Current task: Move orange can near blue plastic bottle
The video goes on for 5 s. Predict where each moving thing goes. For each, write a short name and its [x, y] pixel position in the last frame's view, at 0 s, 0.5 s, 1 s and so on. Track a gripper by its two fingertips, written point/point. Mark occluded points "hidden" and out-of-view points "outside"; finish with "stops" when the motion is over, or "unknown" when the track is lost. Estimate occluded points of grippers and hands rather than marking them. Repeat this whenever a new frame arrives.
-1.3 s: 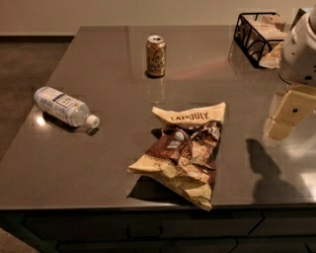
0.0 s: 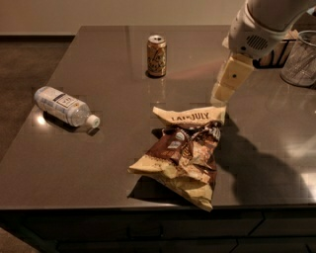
orange soda can: [156, 56] [156, 56] [156, 56] [156, 56] [156, 56] [156, 56] [154, 57] [151, 58] [146, 60] [133, 63] [116, 66]
robot gripper: [217, 104]/[216, 89] [193, 79]/[195, 67] [180, 61]/[182, 50] [172, 63]/[175, 51] [161, 66]/[163, 51] [150, 66]/[153, 52] [144, 64]/[148, 52] [141, 60]/[144, 51] [135, 61]/[139, 53] [123, 65]/[127, 56] [106, 69]/[110, 59]

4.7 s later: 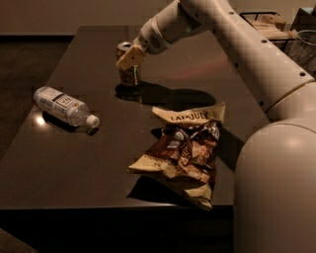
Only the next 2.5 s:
orange soda can: [129, 64] [113, 68] [103, 74] [99, 83] [97, 87] [95, 88]
robot gripper: [118, 67]/[122, 57] [102, 71]/[106, 61] [92, 77]/[97, 67] [89, 86]/[93, 75] [86, 92]/[91, 79] [85, 96]/[89, 81]

